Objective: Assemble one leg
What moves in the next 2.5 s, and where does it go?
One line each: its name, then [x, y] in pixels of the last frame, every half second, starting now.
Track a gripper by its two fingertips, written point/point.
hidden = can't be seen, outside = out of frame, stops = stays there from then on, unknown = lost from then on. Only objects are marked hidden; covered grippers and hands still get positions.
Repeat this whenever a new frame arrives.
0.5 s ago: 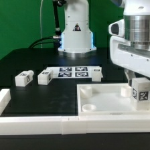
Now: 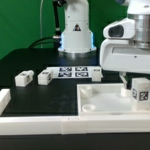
white square tabletop: [113, 103] [113, 103] [113, 103] [108, 99] [103, 96] [102, 100]
white table leg with tags: [141, 95] [141, 95] [141, 95] [134, 94] [127, 94] [124, 94]
gripper: [132, 89]/outside [126, 92]/outside [134, 92]/[147, 90] [134, 91]/[147, 92] [122, 88]/[134, 93] [114, 86]/[133, 94]

